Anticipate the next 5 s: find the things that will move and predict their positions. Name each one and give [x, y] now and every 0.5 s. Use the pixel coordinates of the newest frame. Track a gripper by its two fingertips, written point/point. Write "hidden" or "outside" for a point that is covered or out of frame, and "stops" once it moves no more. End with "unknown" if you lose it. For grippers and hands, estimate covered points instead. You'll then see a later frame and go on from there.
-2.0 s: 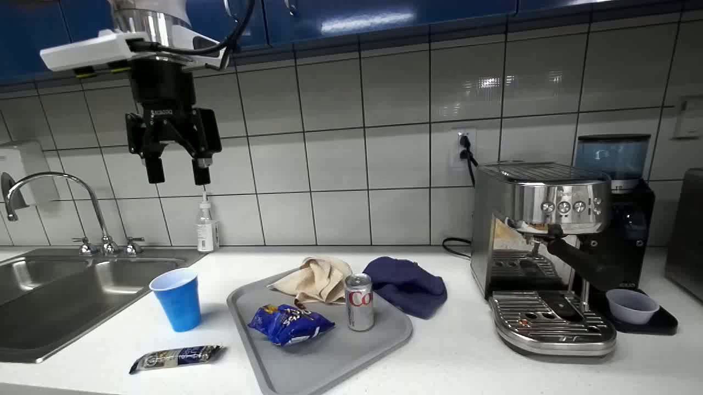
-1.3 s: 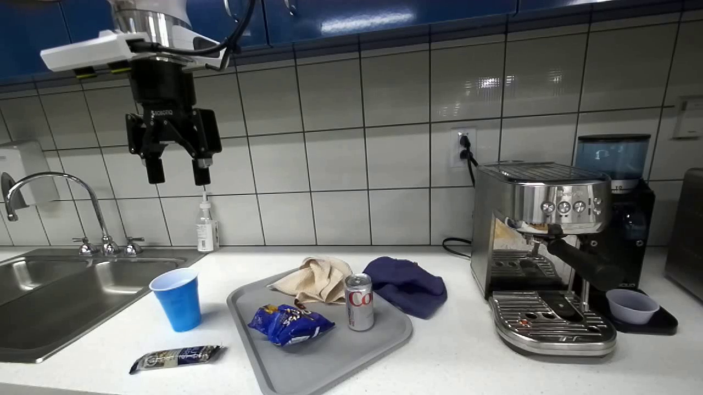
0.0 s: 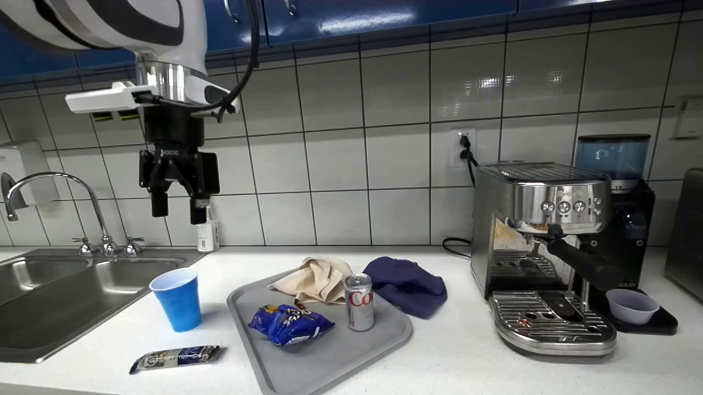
gripper: [201, 223]/[162, 217] [225, 243]/[198, 232] [250, 248]/[233, 234] [262, 248]/[246, 235] [262, 248]/[246, 235] [268, 260]/[263, 244] [288, 270]/[290, 253] [303, 275]/[306, 259] [308, 278]/[311, 263] [313, 269]/[315, 254] [316, 273]/[319, 258]

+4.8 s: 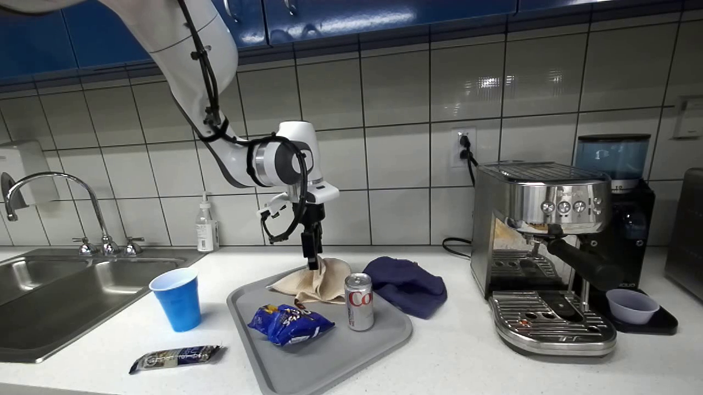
beige cloth: [315, 281] [315, 282] [314, 283] [313, 283] [313, 284] [313, 285] [313, 285] [315, 280] [316, 274] [305, 264] [293, 254]
gripper: [316, 270]/[318, 254] [316, 280]/[318, 265] [314, 286]/[316, 271] [315, 292]/[317, 277] [316, 293]/[317, 281] [317, 291]/[317, 287] [317, 289]/[317, 287] [319, 279]/[319, 277] [315, 261]/[315, 260] [300, 246]/[300, 244] [285, 235]/[284, 233]

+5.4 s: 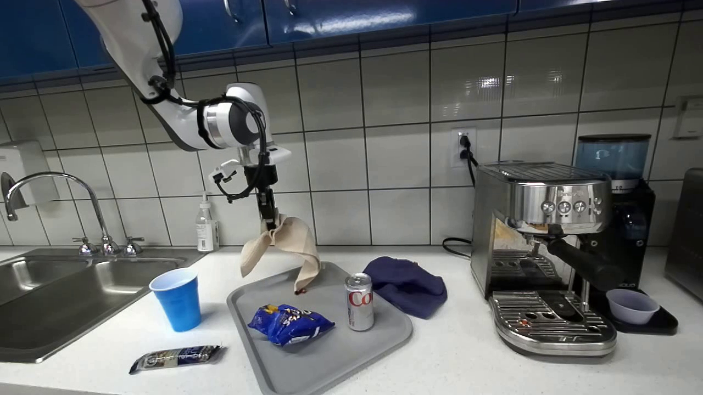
beige cloth: [285, 246] [268, 240] [248, 240] [233, 243] [220, 244] [210, 249] [209, 256] [207, 267] [205, 279] stops
gripper: [273, 230]/[273, 229] [256, 224]/[256, 222] [233, 223]/[233, 222] [214, 224]/[214, 223] [200, 226]/[200, 224] [188, 232]/[188, 230] [186, 240]/[186, 239] [186, 240]/[186, 239] [187, 241]/[185, 234] [186, 239]/[185, 229] [187, 232]/[186, 222]

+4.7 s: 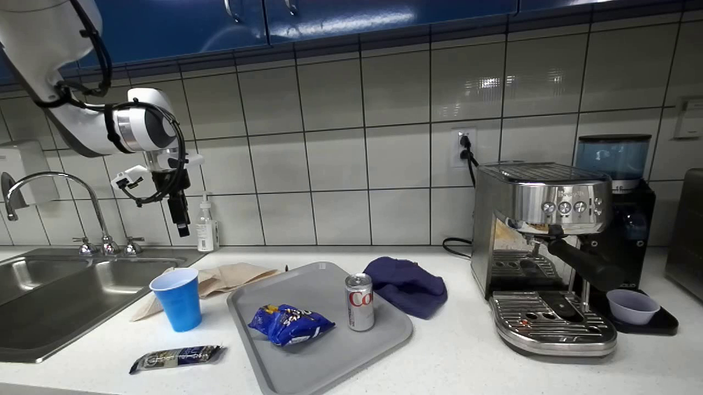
gripper: [187, 236]/[186, 225] [187, 228]/[186, 220] [197, 226]/[198, 217] [215, 233]/[218, 223] [236, 237]/[241, 228] [257, 243]/[264, 233] [273, 245]/[281, 234] [293, 250]/[304, 239] [308, 257]/[319, 245] [326, 270]/[331, 258] [332, 275]/[334, 263]

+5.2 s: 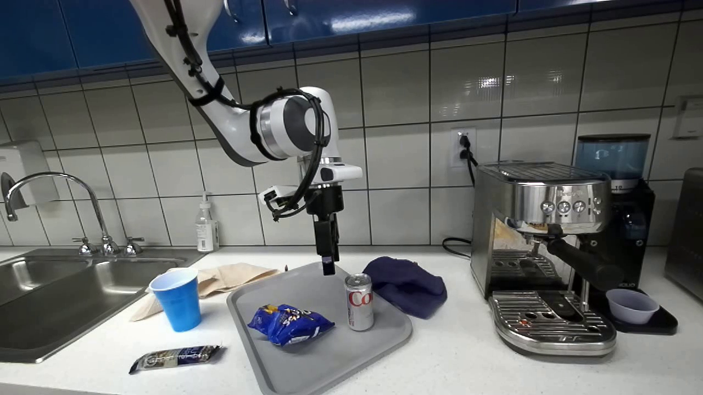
silver Diet Coke can: [359, 303] [359, 303] [359, 303] [359, 303] [359, 303] [359, 303] [359, 302] [360, 301] [361, 300] [369, 296] [376, 293]
gripper: [332, 275]/[334, 263] [332, 279]/[334, 267] [337, 284]/[338, 270] [342, 287]/[343, 271] [351, 291]/[351, 275] [356, 297]/[356, 280] [359, 298]/[359, 283] [361, 298]/[361, 286] [362, 297]/[362, 285] [371, 294]/[370, 282] [378, 292]/[376, 278]

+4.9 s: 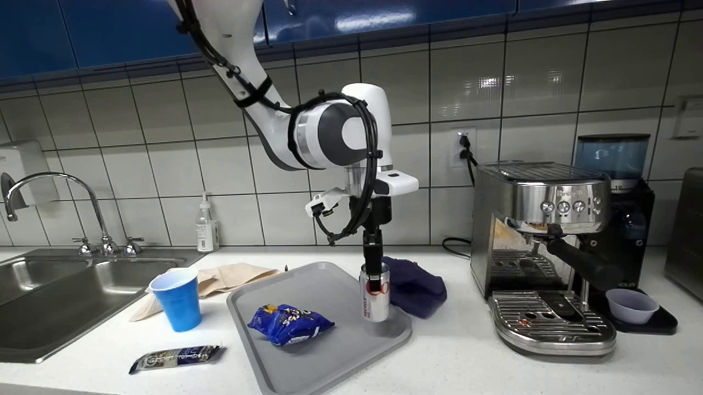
silver Diet Coke can: [375, 292] [384, 303] [392, 312] [399, 322] [405, 331] [409, 342] stops
gripper: [378, 291]/[375, 278] [386, 301]/[384, 286] [398, 313]/[397, 296] [402, 325]/[401, 306] [408, 332]/[407, 312] [413, 341]/[412, 320] [413, 347]/[411, 325] [411, 343]/[408, 313] [410, 333]/[406, 305] [401, 321]/[396, 295] [389, 305]/[386, 282]

